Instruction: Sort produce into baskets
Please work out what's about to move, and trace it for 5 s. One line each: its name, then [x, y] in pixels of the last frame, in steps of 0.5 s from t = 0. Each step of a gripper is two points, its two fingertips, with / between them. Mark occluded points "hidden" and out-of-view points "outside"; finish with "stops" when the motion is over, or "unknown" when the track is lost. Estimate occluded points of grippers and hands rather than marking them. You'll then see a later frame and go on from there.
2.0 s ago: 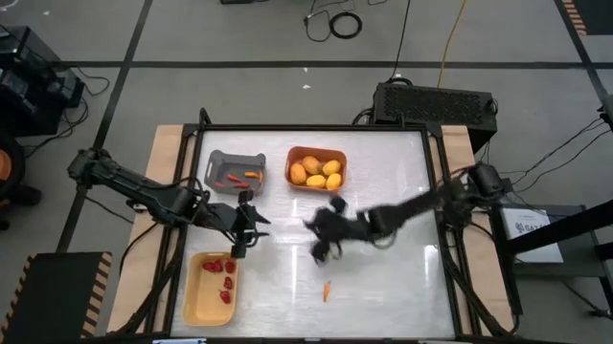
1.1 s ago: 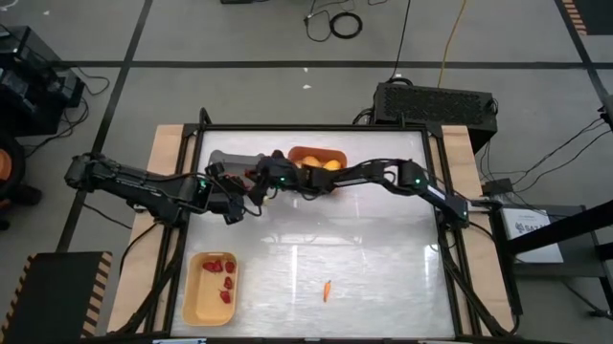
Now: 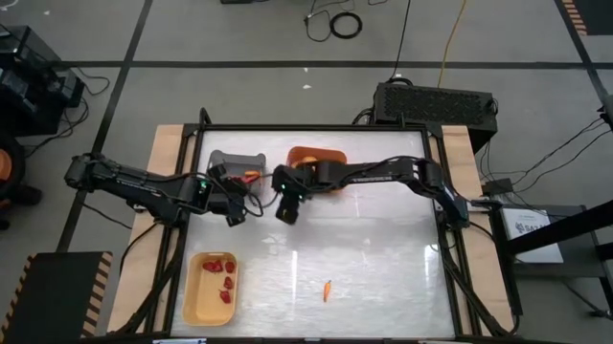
orange chili pepper: [327, 290] [327, 290] hidden hidden hidden hidden hidden hidden [240, 183] [249, 177] [249, 179]
robot's left gripper: [241, 186]/[244, 195] [250, 189]/[253, 197] [255, 194]/[258, 202] [259, 203]/[261, 211] [265, 207]/[267, 216] [267, 215]/[268, 224] [265, 217]/[265, 227] [239, 196]/[239, 206] stops
robot's right gripper: [281, 202]/[285, 193] [303, 263]/[307, 253] [318, 304]/[321, 292] [325, 302]/[317, 295] [328, 301]/[319, 294] [329, 291]/[320, 286] [325, 291]/[325, 291] [286, 252]/[285, 252] [238, 185]/[238, 184] [245, 167]/[246, 164] [246, 172]/[249, 162]

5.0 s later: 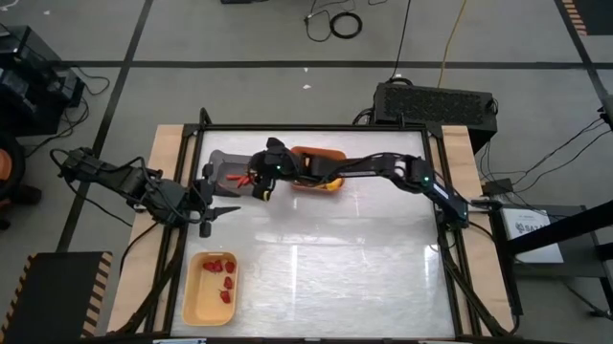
robot's left gripper: [241, 196]/[241, 207] [247, 198]/[247, 209] [258, 209]/[258, 219] [257, 200]/[258, 211] [241, 173]/[244, 183] [241, 171]/[244, 179] [242, 180]/[245, 186] stops
robot's right gripper: [246, 172]/[249, 162] [289, 196]/[291, 188] [344, 207]/[345, 201] [364, 200]/[365, 195] [373, 196]/[373, 192] [371, 199]/[372, 195] [376, 199]/[376, 195] stops

